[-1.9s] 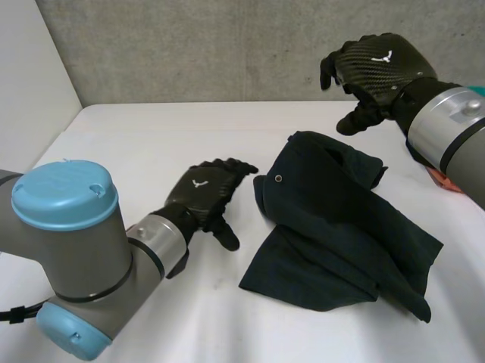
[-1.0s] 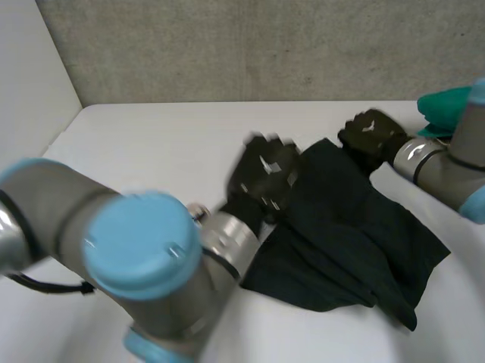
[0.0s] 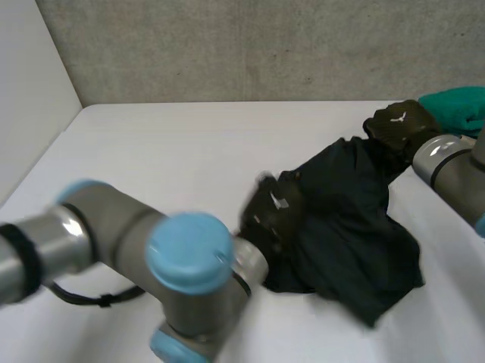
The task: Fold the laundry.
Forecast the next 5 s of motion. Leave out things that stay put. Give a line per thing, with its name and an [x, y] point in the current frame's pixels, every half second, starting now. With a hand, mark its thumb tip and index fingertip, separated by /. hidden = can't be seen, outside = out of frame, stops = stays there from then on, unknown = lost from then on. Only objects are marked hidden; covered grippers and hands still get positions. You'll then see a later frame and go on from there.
dark shorts: [341, 225] [287, 225] [266, 233] [269, 232] [241, 121] [232, 100] [246, 153] [258, 196] [252, 189] [251, 184] [260, 187]
left robot hand: [296, 238]/[297, 181] [238, 199]/[262, 137] [197, 253]/[222, 184] [199, 275]/[213, 218] [144, 91]/[156, 52] outside outside [179, 271]/[197, 225] [181, 257]/[199, 217] [187, 219]/[203, 189] [180, 159]/[192, 130]
right robot hand: [384, 163]/[369, 138] [360, 200]/[338, 148] [337, 209]/[312, 170] [325, 203]/[303, 178] [361, 73]/[344, 39] outside outside [353, 237]/[326, 201] [337, 246]/[312, 206] [329, 209]/[313, 184] [345, 142]/[329, 118]

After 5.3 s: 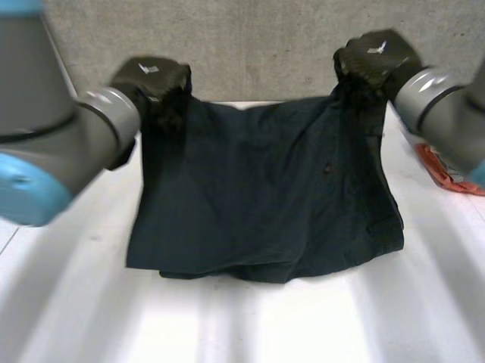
dark shorts: [265, 189] [239, 126] [232, 165] [242, 185] [242, 185] [244, 197] [255, 266] [260, 239] [264, 213] [283, 204] [289, 212]
left robot hand: [176, 123]/[186, 95] [158, 83]/[166, 63] [155, 194]/[173, 151] [161, 244]/[182, 195] [167, 251]/[184, 216] [168, 260]/[186, 228] [153, 352]/[171, 314] [172, 308]/[194, 254] [191, 264]/[217, 194] [196, 247]/[219, 170] [180, 233]/[198, 155]
right robot hand: [355, 102]/[339, 79] [344, 82]/[329, 61] [344, 179]/[326, 143] [343, 221]/[324, 181] [330, 231]/[311, 197] [336, 235]/[316, 206] [388, 297]/[358, 272] [373, 275]/[347, 243] [358, 254]/[336, 213] [380, 226]/[362, 189] [350, 215]/[320, 176]

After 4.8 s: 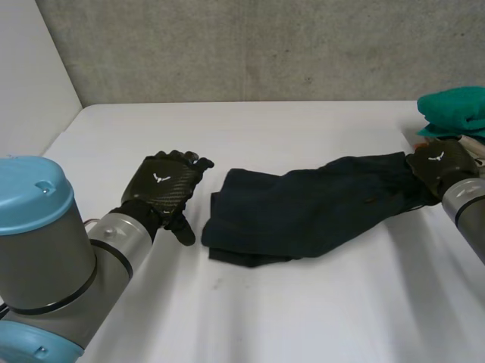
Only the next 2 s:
dark shorts: [311, 208] [255, 219] [258, 220] [260, 221] [262, 222]
left robot hand: [189, 241]/[211, 164] [167, 222]/[178, 142] [211, 221]/[254, 145] [256, 220]/[330, 149] [292, 219]/[391, 151]
right robot hand: [426, 200]/[410, 169] [236, 238]/[184, 185] [253, 254]/[210, 200] [270, 270]/[237, 215] [283, 283]/[258, 227]

